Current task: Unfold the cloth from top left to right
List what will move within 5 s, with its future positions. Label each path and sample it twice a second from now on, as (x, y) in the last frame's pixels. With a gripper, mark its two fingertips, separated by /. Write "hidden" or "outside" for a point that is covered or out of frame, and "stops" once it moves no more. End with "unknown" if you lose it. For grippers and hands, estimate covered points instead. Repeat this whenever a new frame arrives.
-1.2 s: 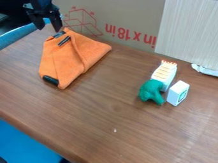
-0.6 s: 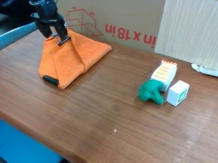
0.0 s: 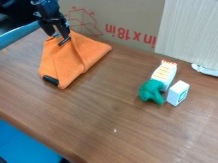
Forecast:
orange cloth: (70, 57) (70, 57) (70, 57) (72, 58) (74, 58) (77, 56) (75, 57) (73, 60) (73, 64) (77, 67) (83, 72)
black robot gripper: (51, 35)/(66, 38) (51, 39)/(65, 42) (54, 45)/(62, 46) (57, 43)/(62, 45) (63, 40)/(67, 41) (71, 35)/(75, 36) (70, 39)/(73, 41) (73, 47)/(77, 49) (82, 51)/(86, 53) (94, 55)/(100, 58) (107, 63)/(118, 68)

